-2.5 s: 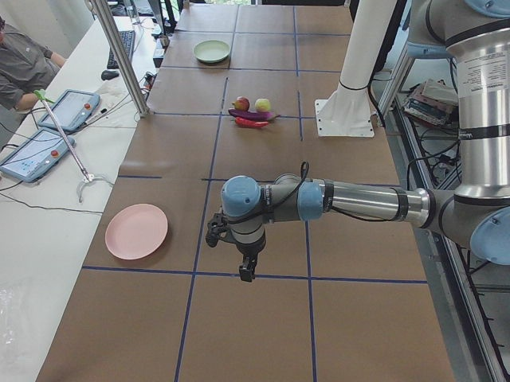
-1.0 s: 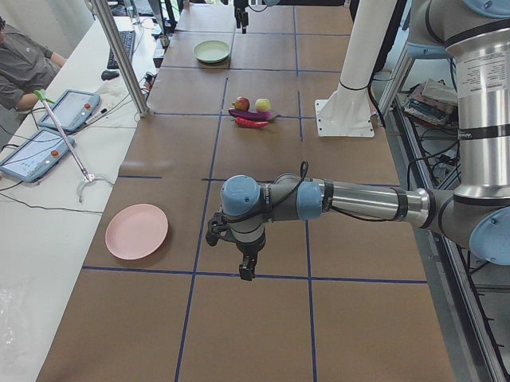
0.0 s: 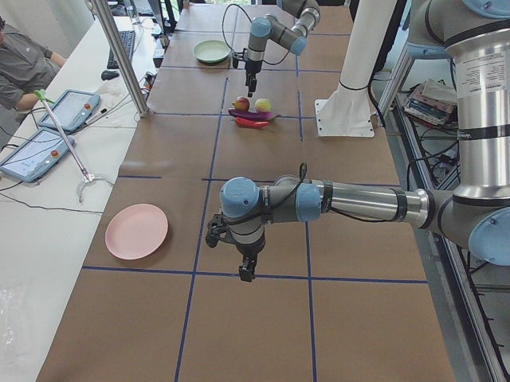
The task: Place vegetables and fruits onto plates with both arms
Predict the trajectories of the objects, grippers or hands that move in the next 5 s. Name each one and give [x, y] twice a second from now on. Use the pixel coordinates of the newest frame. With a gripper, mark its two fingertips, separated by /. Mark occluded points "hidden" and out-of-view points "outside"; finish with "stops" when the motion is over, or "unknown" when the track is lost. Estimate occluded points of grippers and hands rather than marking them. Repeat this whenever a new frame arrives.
yellow-green peach: [263, 106] [263, 106] [263, 106] [260, 101] [255, 92] [248, 82] [218, 55] [206, 45] [211, 45] [218, 46] [221, 47]
robot's right gripper: [249, 97]/[247, 87] [255, 109]/[253, 97] [259, 111]/[256, 98] [262, 111]/[259, 98] [264, 108]/[262, 99] [247, 85]/[245, 77] [218, 57]/[215, 49] [207, 47]/[203, 41] [216, 45]/[211, 39] [221, 47]/[216, 41] [219, 37]/[214, 29]

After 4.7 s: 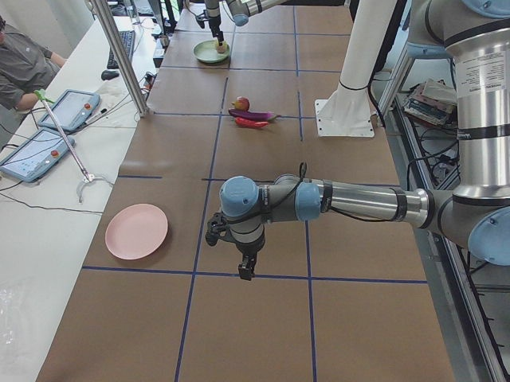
purple eggplant: [253, 115] [253, 115] [253, 115] [253, 115] [253, 115] [253, 115] [253, 115] [253, 115] [241, 114] [220, 120] [171, 161]
robot's left gripper: [251, 275]/[259, 247] [238, 266]/[248, 239] [204, 231]/[220, 208] [215, 185]/[226, 165] [239, 142]/[245, 125] [262, 118]/[263, 104] [261, 119]/[261, 107] [260, 121]/[260, 111] [255, 116]/[255, 111] [230, 117]/[229, 112] [181, 151]/[181, 147]
robot's right gripper: [221, 46]/[215, 39] [220, 30]/[216, 23] [237, 15]/[236, 9] [246, 8]/[246, 2] [251, 6]/outside stops

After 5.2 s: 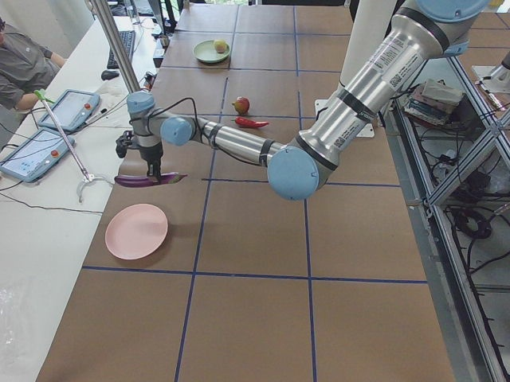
red pomegranate: [241, 105] [241, 105] [241, 105] [241, 105] [241, 105] [241, 105] [241, 105] [240, 104] [237, 101] [234, 97] [226, 84]
purple eggplant: [148, 181] [146, 201] [143, 222] [141, 238] stops
robot's left gripper: [159, 182]/[160, 177] [147, 230]/[149, 224] [147, 244]/[150, 235] [141, 241]/[148, 219] [141, 236]/[149, 214] [143, 235]/[151, 213] [144, 235]/[152, 212] [144, 234]/[153, 212] [145, 235]/[154, 213] [147, 236]/[155, 214] [150, 236]/[158, 214]
robot's right gripper: [251, 7]/[250, 1] [250, 7]/[250, 1] [248, 10]/[247, 4] [237, 20]/[235, 14] [227, 41]/[226, 34] [232, 72]/[232, 63] [234, 96]/[234, 85] [237, 106]/[237, 93] [240, 110]/[240, 98] [237, 107]/[236, 97] [216, 81]/[215, 72]

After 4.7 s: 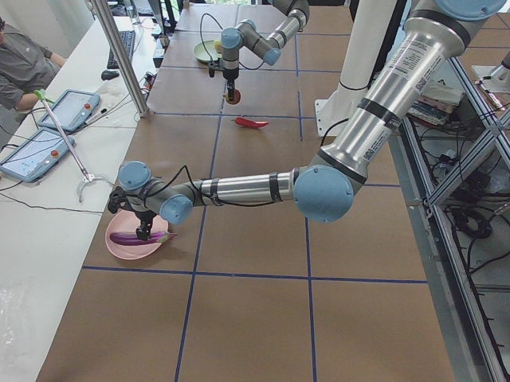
red pomegranate: [233, 96] [221, 77] [210, 57] [206, 49] stops
robot's left gripper: [149, 237]/[157, 215] [150, 235]/[159, 213] [151, 235]/[160, 213] [151, 234]/[160, 212] [150, 231]/[160, 210] [154, 212]/[165, 192] [180, 181]/[190, 163] [204, 151]/[209, 133] [225, 134]/[228, 120] [246, 124]/[248, 112] [248, 128]/[250, 118]
robot's right gripper: [230, 100]/[230, 91] [210, 69]/[209, 61] [205, 52]/[202, 45] [207, 51]/[204, 45] [207, 47]/[203, 39] [201, 27]/[200, 19] [219, 11]/[218, 3] [249, 13]/[248, 6] [256, 11]/[256, 4] stops

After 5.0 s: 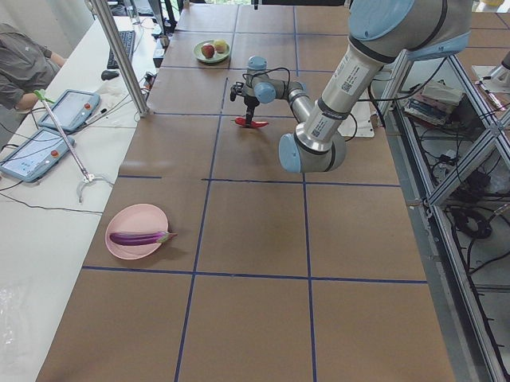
red chili pepper: [250, 123] [244, 122] [233, 122] [192, 159] [151, 196] [145, 208] [144, 216] [144, 225] stops
robot's left gripper: [248, 128]/[250, 117] [247, 129]/[249, 122] [231, 124]/[231, 120] [180, 148]/[180, 144] [145, 199]/[148, 193] [140, 223]/[144, 216] [135, 225]/[147, 208] [141, 224]/[154, 204] [174, 228]/[186, 206] [212, 269]/[221, 241] [234, 281]/[241, 252]

